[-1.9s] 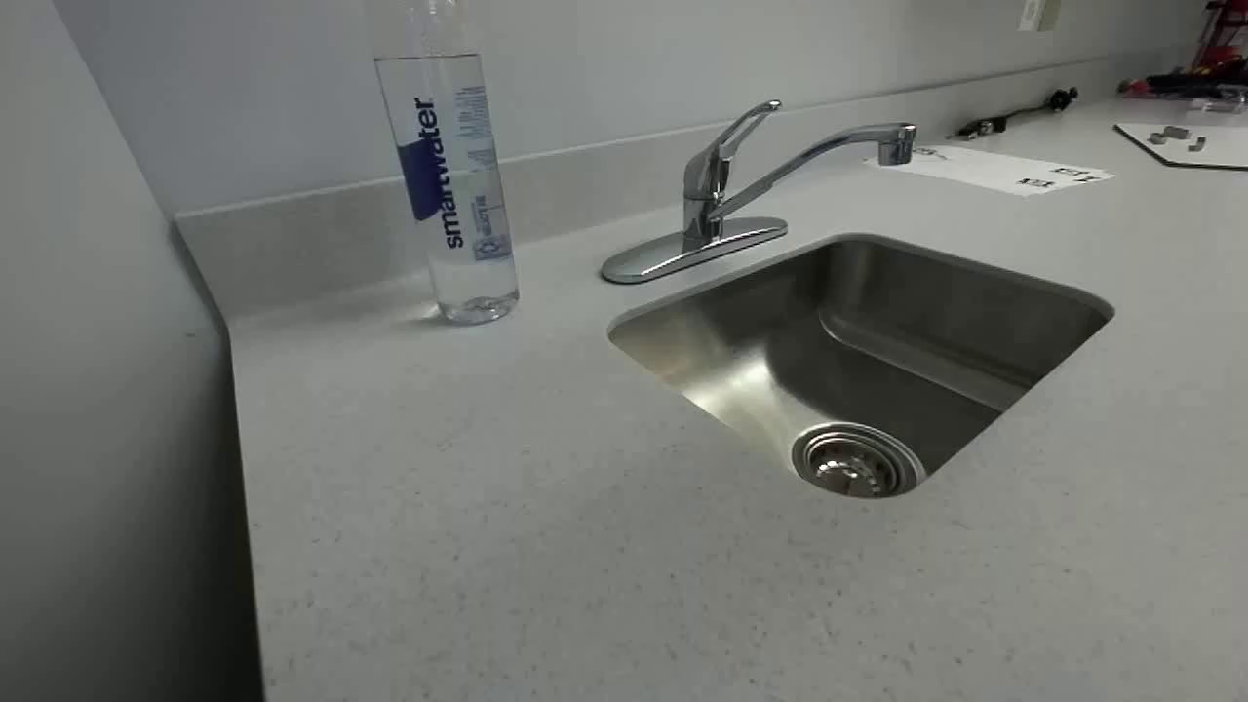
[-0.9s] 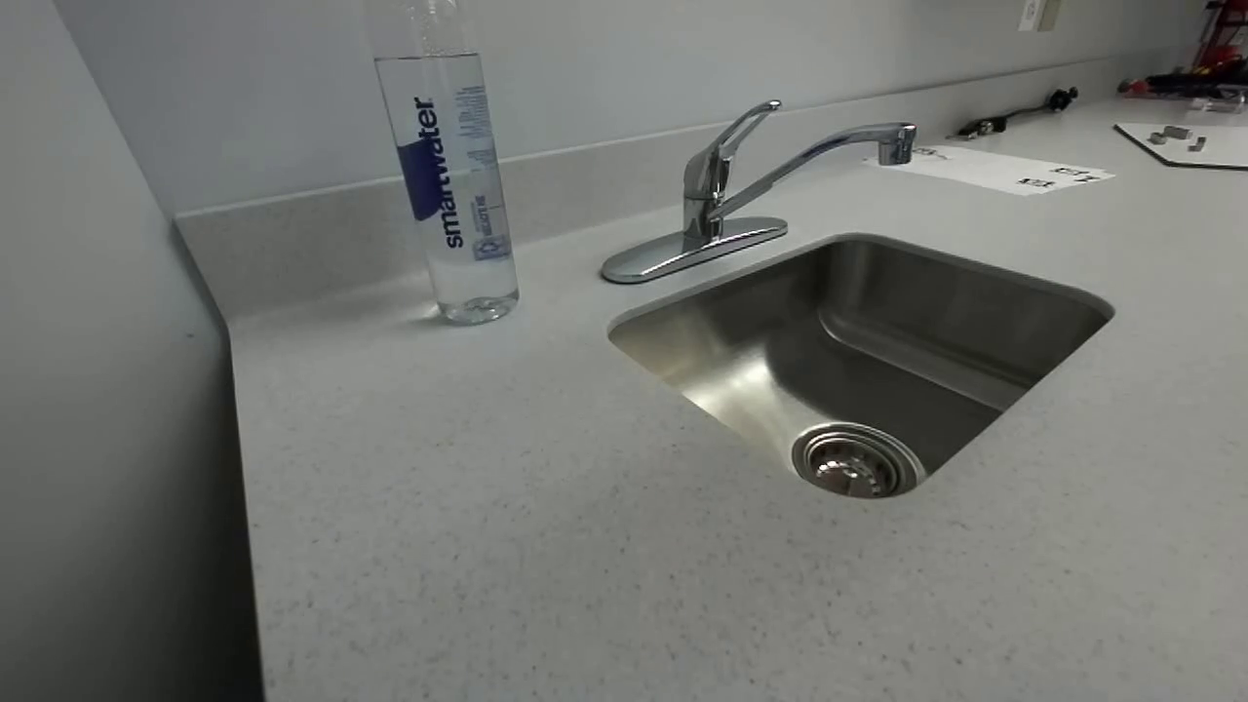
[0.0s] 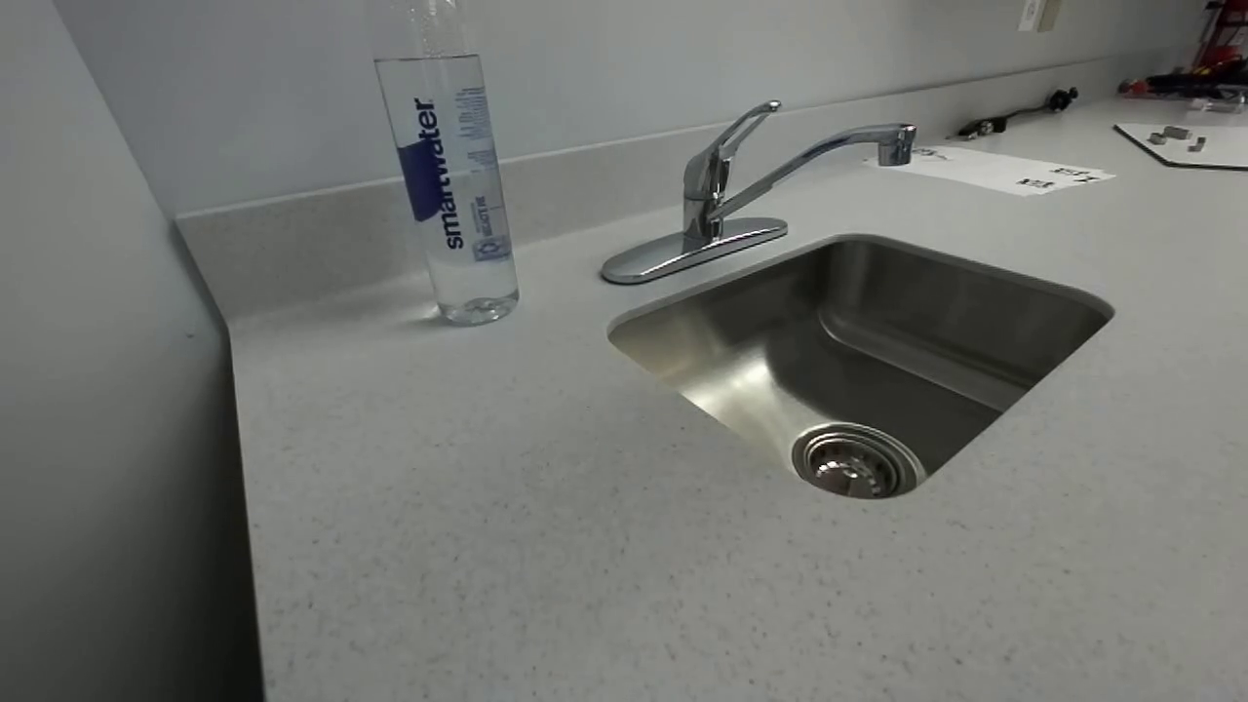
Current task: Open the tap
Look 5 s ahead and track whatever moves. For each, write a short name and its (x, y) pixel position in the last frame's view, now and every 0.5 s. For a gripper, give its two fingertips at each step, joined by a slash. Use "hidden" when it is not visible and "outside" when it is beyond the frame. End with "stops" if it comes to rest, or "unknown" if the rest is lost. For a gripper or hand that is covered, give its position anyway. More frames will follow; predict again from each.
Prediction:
chrome tap lever handle: (729, 148) (729, 148) (729, 148) (729, 148) (729, 148) (729, 148) (729, 148) (729, 148) (729, 148) (722, 137) (715, 126)
black robot gripper: outside (1080, 29)/(1127, 33) (1077, 28)/(1124, 31) (1056, 42)/(1106, 44) (974, 62)/(1030, 64) (891, 72)/(949, 74) (820, 105)/(882, 103) (767, 130)/(830, 126) (716, 154)/(780, 148) (697, 137)/(762, 129) (679, 119)/(743, 110)

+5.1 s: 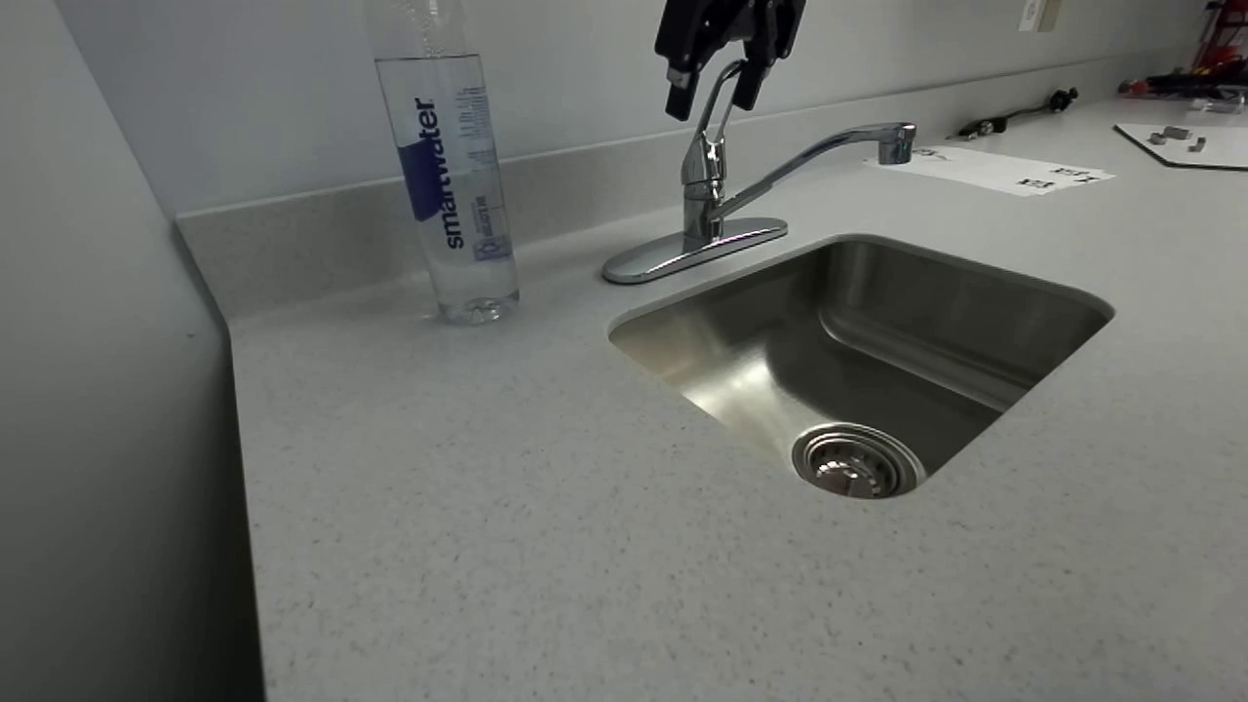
black robot gripper: (677, 117)/(741, 107) (676, 116)/(743, 106) (679, 115)/(749, 105) (708, 111)/(780, 105) (751, 58)/(824, 60) (823, 4)/(891, 4) outside outside outside outside outside

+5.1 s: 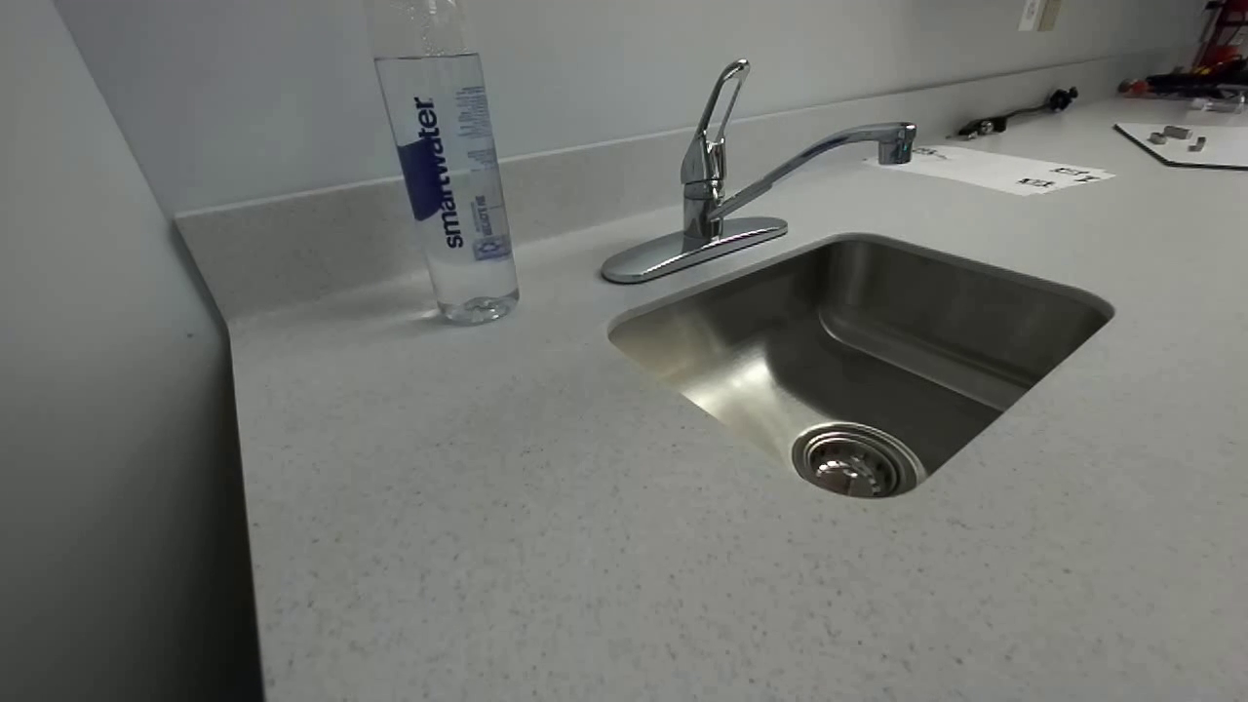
chrome tap lever handle: (714, 125) (714, 125) (714, 125) (714, 125) (714, 125) (714, 125) (715, 126) (721, 134) (728, 151) stops
black robot gripper: outside outside outside (675, 0)/(749, 4) (645, 16)/(721, 33) (642, 30)/(718, 46) (650, 57)/(722, 65) (661, 88)/(730, 90) (681, 120)/(746, 117) (710, 117)/(771, 113) (739, 115)/(799, 111)

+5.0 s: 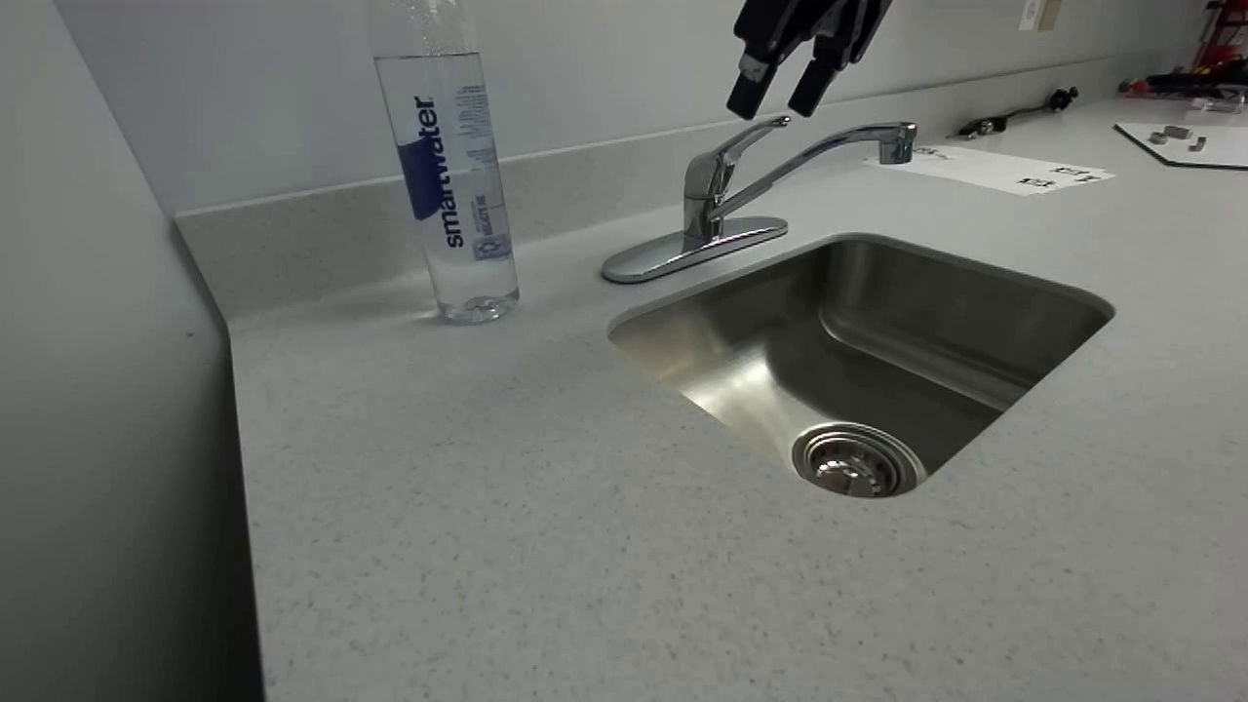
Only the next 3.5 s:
black robot gripper: (739, 115)/(799, 111) (743, 21)/(807, 37) outside outside outside outside outside outside

